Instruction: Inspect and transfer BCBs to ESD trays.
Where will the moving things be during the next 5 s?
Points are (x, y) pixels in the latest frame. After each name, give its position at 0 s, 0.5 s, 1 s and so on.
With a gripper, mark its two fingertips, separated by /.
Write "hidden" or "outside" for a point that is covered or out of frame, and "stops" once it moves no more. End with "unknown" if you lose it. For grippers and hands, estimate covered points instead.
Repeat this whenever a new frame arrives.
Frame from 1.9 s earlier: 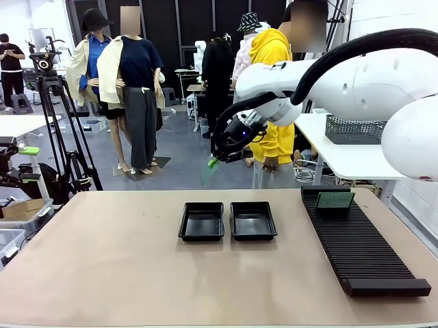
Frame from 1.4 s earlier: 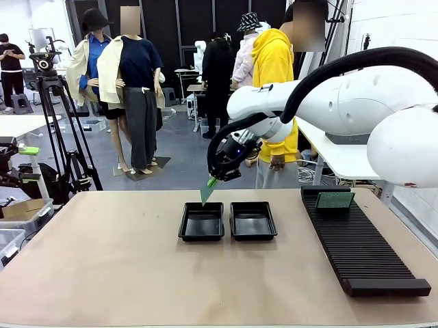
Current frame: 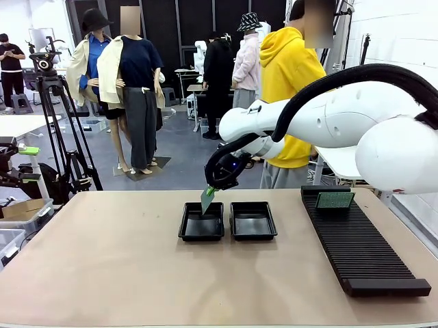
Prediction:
green circuit board: (207, 199) (204, 201) (201, 203) (196, 204) (195, 213) (198, 218) (202, 221) (205, 224) stops
robot's right gripper: (210, 194)/(209, 193) (210, 194)/(210, 193) (205, 198)/(204, 198) (199, 201)/(198, 201) (198, 206)/(197, 206) (201, 210)/(198, 209) (212, 206)/(197, 199) (231, 208)/(204, 200) (236, 210)/(209, 204) stops

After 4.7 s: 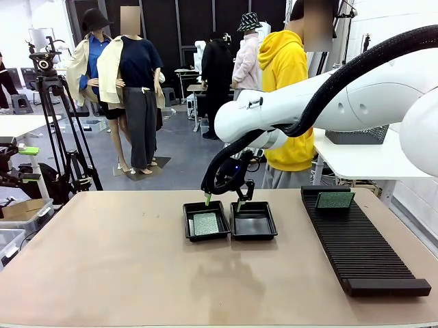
robot's left gripper: (38, 153)/(39, 177) (38, 153)/(39, 177) (42, 152)/(44, 176) (89, 148)/(80, 173) (139, 156)/(122, 179) (173, 178)/(149, 195) (188, 187)/(163, 200) (194, 197)/(170, 209) (195, 209)/(170, 220) (196, 215)/(172, 226) (197, 218)/(174, 227)
robot's right gripper: (236, 210)/(208, 204) (236, 210)/(208, 204) (238, 206)/(211, 199) (274, 184)/(248, 171) (312, 175)/(291, 155) (334, 182)/(320, 158) (345, 177)/(340, 150) stops

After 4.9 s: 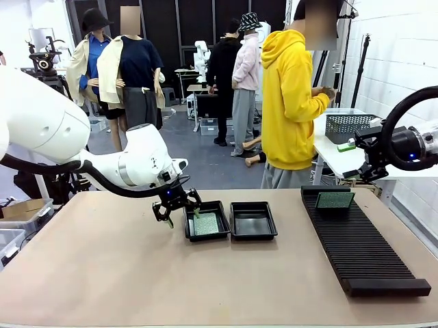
green circuit board: (205, 224) (205, 224) (206, 224) (206, 224) (205, 225) (185, 223) (159, 227) (132, 231) (112, 234) (103, 233) (94, 233)
black ESD tray: (206, 221) (206, 221) (206, 221) (206, 221) (205, 221) (185, 220) (156, 223) (127, 227) (106, 229) (97, 228) (88, 228)
robot's left gripper: (197, 217)/(173, 226) (195, 222)/(180, 228) (190, 226)/(187, 226) (189, 226)/(188, 226) (188, 226)/(187, 226) (169, 223)/(168, 223) (141, 225)/(140, 225) (110, 228)/(110, 228) (79, 234)/(78, 234) (65, 229)/(64, 229) (66, 228)/(65, 228)

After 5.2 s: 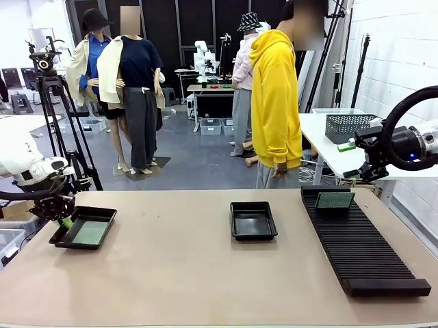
robot's left gripper: (68, 227)/(63, 228) (77, 212)/(60, 218) (80, 203)/(54, 211) (79, 203)/(54, 212) (79, 203)/(54, 212) (79, 203)/(54, 212) (83, 199)/(58, 208) (86, 181)/(66, 192) (74, 175)/(66, 190) (62, 163)/(59, 186) (43, 163)/(42, 189)

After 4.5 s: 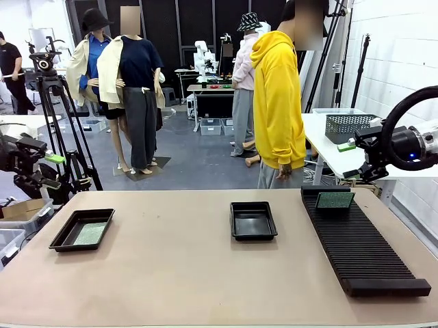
robot's left gripper: (62, 163)/(59, 186) (43, 163)/(42, 189) stops
robot's right gripper: (344, 176)/(338, 150) (344, 176)/(338, 150) (344, 176)/(338, 150) (344, 176)/(338, 150) (341, 169)/(331, 148) (336, 167)/(323, 161) (336, 165)/(333, 171) (334, 176)/(338, 187) (337, 180)/(345, 192) (336, 187)/(344, 200) (332, 190)/(340, 203)

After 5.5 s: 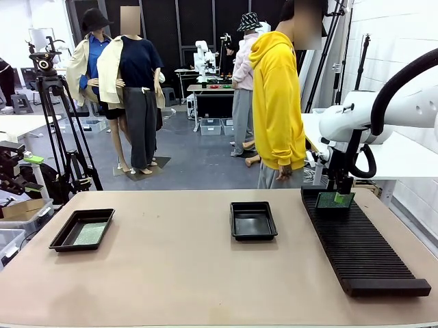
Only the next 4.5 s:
green circuit board: (335, 200) (335, 200) (335, 199) (335, 198) (335, 196) (339, 182) (340, 169) (319, 174) (291, 178) (270, 186)
robot's right gripper: (331, 190)/(338, 202) (332, 195)/(336, 201) (334, 197)/(334, 197) (334, 196)/(334, 197) (334, 196)/(334, 196) (338, 180)/(338, 180) (338, 165)/(338, 165) (318, 169)/(318, 170) (290, 172)/(290, 171) (272, 180)/(271, 180)

